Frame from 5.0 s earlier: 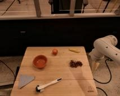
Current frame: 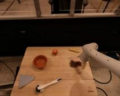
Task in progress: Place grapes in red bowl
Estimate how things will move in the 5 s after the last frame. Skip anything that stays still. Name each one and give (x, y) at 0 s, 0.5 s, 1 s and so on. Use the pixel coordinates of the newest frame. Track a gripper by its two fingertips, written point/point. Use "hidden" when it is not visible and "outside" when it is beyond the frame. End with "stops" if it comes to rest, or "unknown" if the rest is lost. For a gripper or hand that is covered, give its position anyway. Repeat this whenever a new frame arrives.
robot's right gripper: (82, 69)/(78, 58) (82, 69)/(77, 59) (82, 69)/(77, 59) (82, 70)/(77, 60) (82, 70)/(77, 60) stops

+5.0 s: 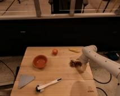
robot's right gripper: (83, 71)/(77, 61) (83, 70)/(77, 61) (84, 70)/(77, 61) (84, 70)/(77, 61) (84, 70)/(77, 61) (84, 70)/(77, 61) (84, 70)/(77, 61) (84, 70)/(77, 61) (85, 70)/(77, 61) (85, 70)/(77, 61) (82, 68)/(78, 63)

